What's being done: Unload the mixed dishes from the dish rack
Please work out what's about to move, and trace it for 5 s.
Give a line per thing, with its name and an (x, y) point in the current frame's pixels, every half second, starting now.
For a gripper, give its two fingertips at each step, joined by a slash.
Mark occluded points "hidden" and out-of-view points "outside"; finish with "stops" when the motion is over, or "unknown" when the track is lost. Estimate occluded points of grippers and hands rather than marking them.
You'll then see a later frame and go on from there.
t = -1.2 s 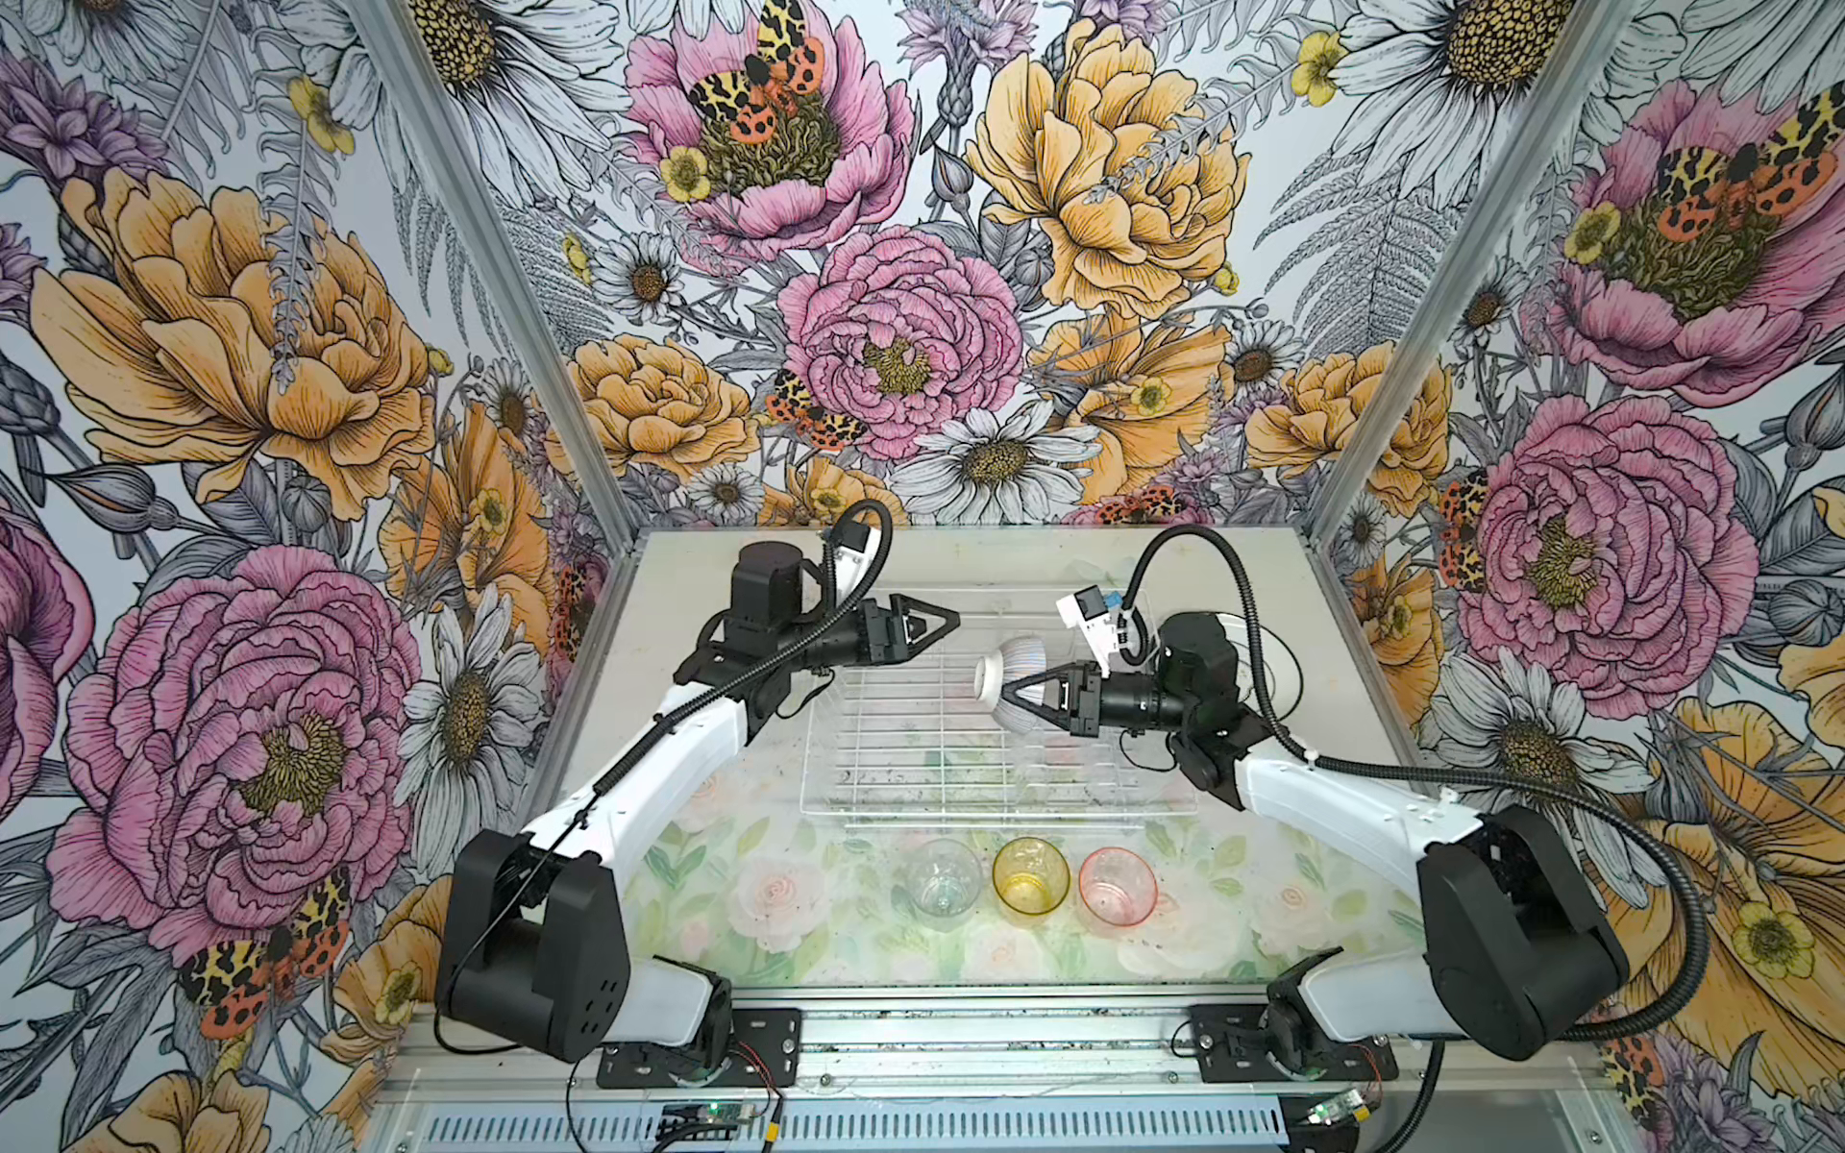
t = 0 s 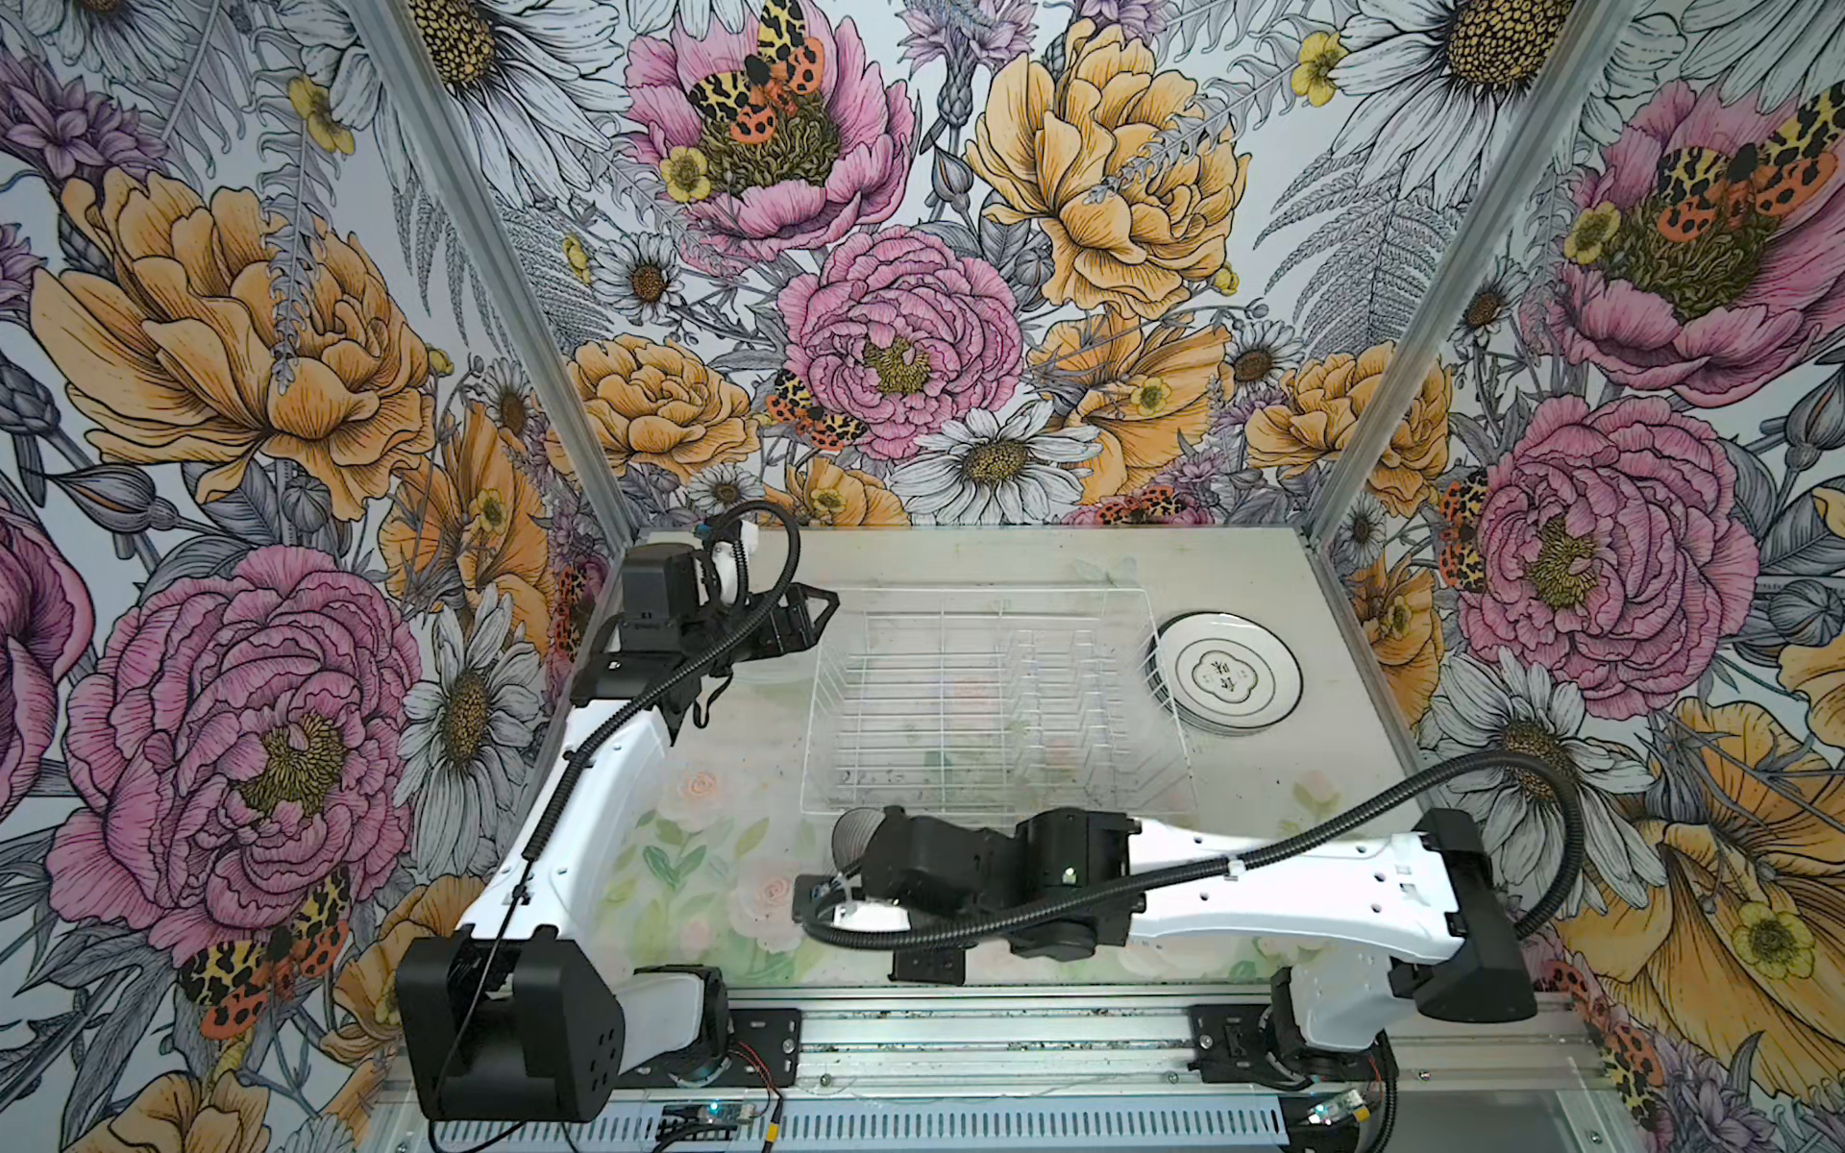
purple ribbed bowl: (876, 850) (839, 900) (831, 896) (839, 888) stops
robot's left gripper: (784, 611)/(837, 601) (757, 597)/(809, 586) (752, 586)/(802, 575) (747, 576)/(795, 567) (749, 577)/(796, 567) (750, 576)/(797, 567) (750, 577)/(799, 567) (751, 579)/(799, 568) (752, 580)/(800, 569) (749, 587)/(801, 576) (724, 626)/(785, 616)
robot's right gripper: (870, 923)/(871, 914) (851, 960)/(849, 952) (843, 953)/(841, 946) (854, 928)/(851, 922) (864, 931)/(861, 925) (865, 927)/(863, 920) (866, 936)/(861, 919) (865, 937)/(856, 908) (844, 936)/(837, 901) (980, 756)/(996, 717) (1238, 665)/(1289, 663)

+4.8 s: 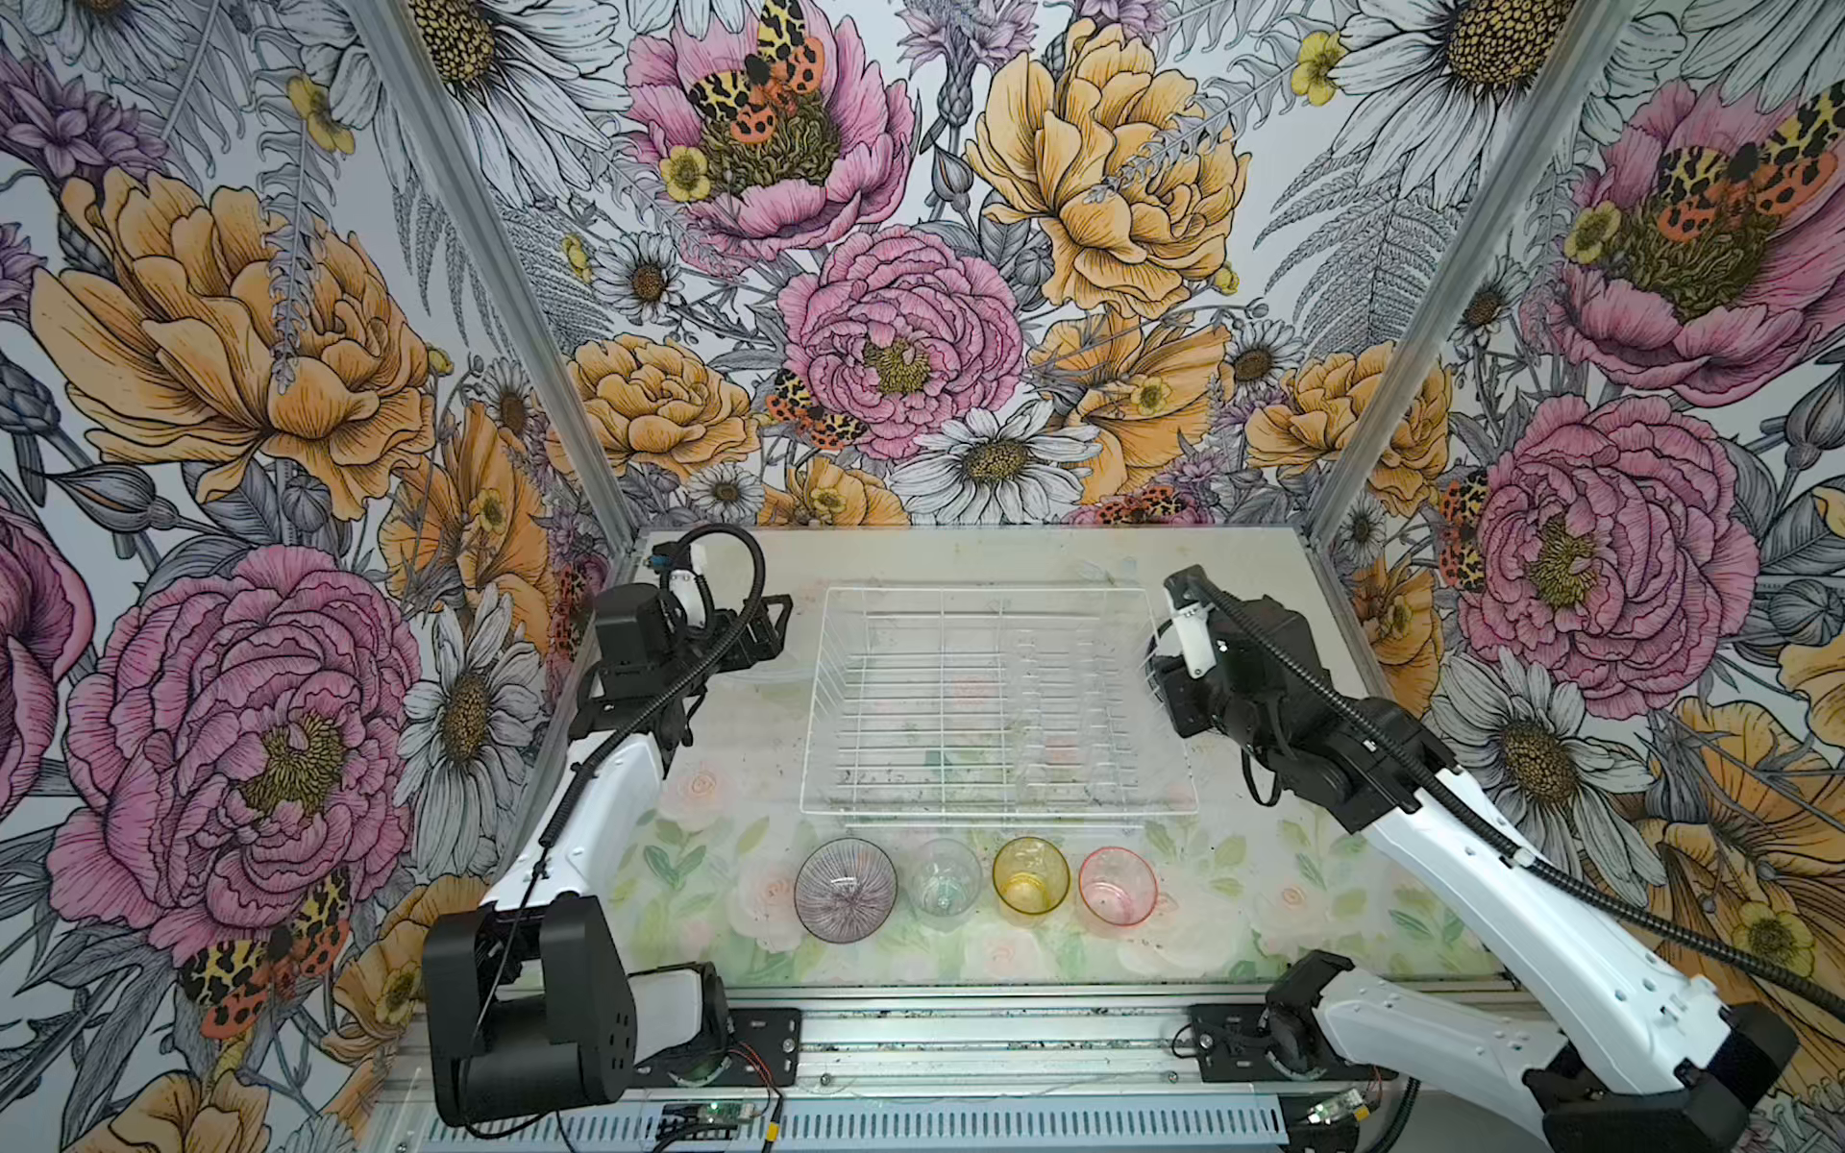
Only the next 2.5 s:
robot's left gripper: (731, 614)/(790, 602) (724, 668)/(785, 658) stops
robot's right gripper: (1156, 662)/(1198, 646) (1281, 678)/(1332, 689) (1276, 700)/(1322, 714) (1263, 685)/(1306, 699) (1229, 679)/(1278, 689) (1216, 669)/(1291, 683)

